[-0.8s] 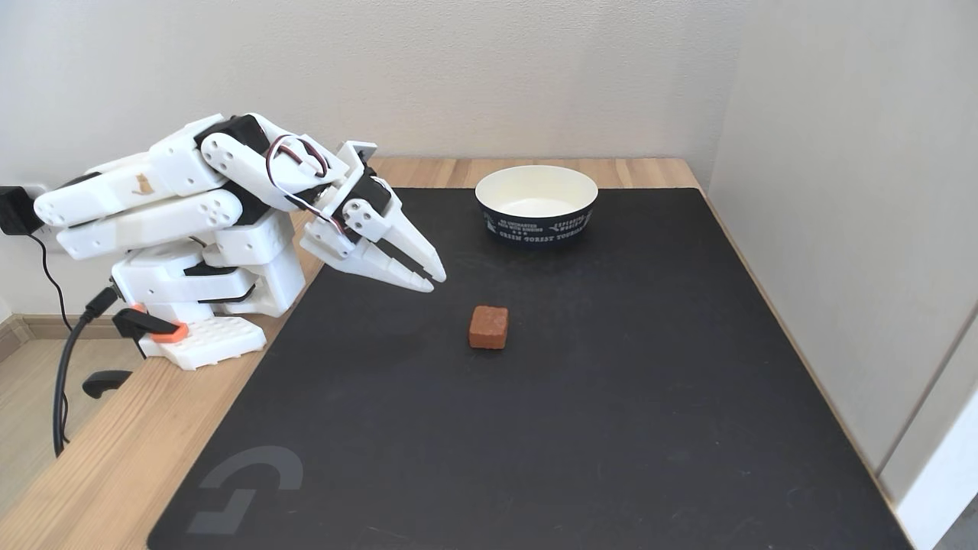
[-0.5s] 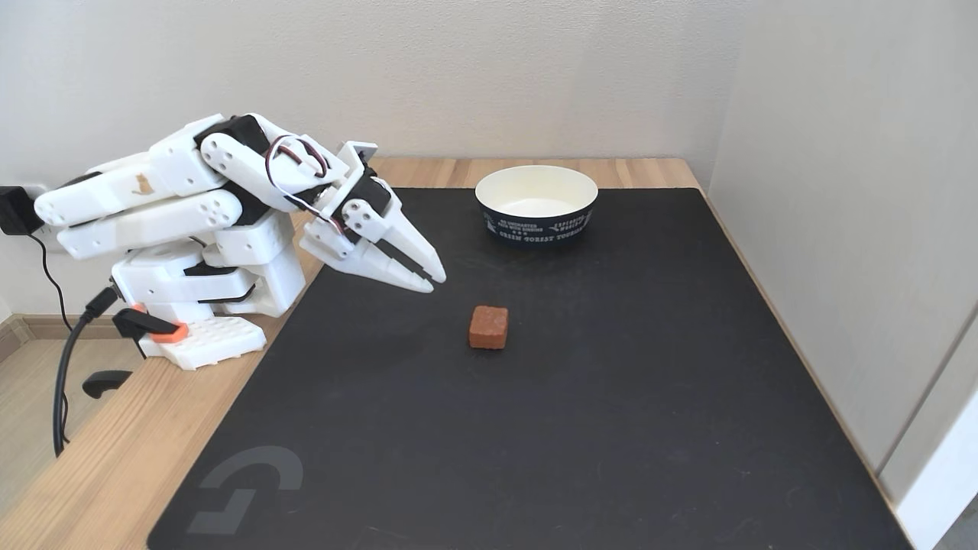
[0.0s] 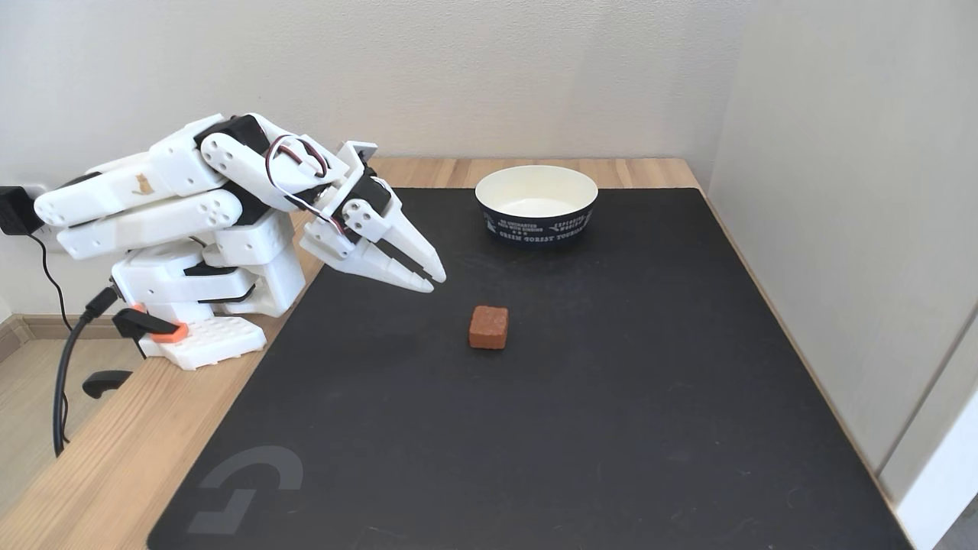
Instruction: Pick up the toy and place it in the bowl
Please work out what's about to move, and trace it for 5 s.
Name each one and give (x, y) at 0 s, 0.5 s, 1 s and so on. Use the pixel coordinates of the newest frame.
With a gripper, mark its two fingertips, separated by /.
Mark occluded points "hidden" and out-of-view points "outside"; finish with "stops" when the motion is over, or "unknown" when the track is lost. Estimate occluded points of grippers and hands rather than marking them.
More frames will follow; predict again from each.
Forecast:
small brown toy cube: (489, 327) (489, 327) (489, 327) (489, 327) (489, 327) (489, 327) (489, 327) (503, 285) (526, 216) (549, 147) (526, 176)
gripper: (435, 288)/(436, 287) (435, 288)/(436, 287) (435, 288)/(436, 287) (438, 289)/(468, 258) (433, 285)/(477, 240) (407, 269)/(467, 239) (430, 323)/(501, 325) (453, 343)/(522, 350) (465, 342)/(472, 343) (556, 162)/(561, 157) (522, 182)/(526, 178)

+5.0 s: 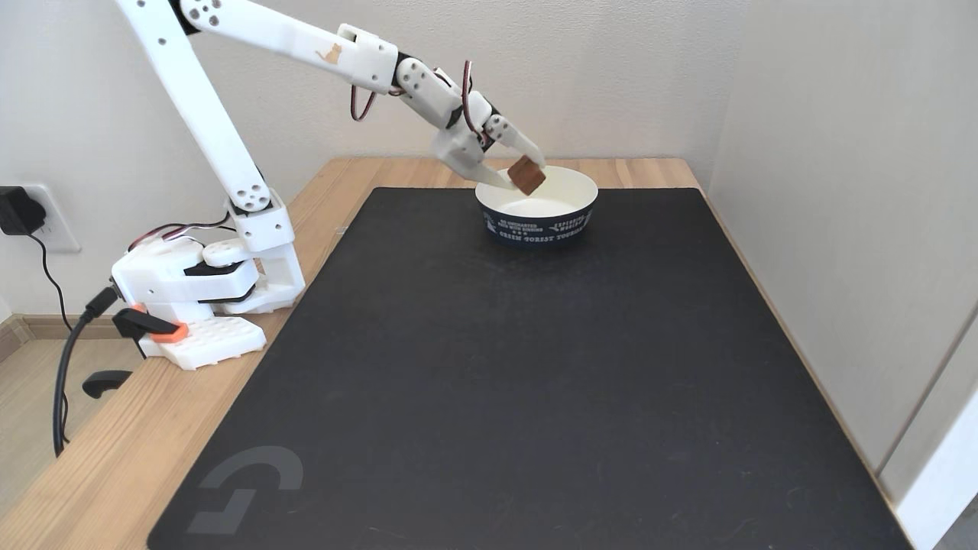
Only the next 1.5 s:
small brown toy cube: (526, 176) (544, 214) stops
gripper: (522, 182)/(526, 178) (520, 193)/(539, 176) (488, 214)/(489, 214) (450, 274)/(450, 273)

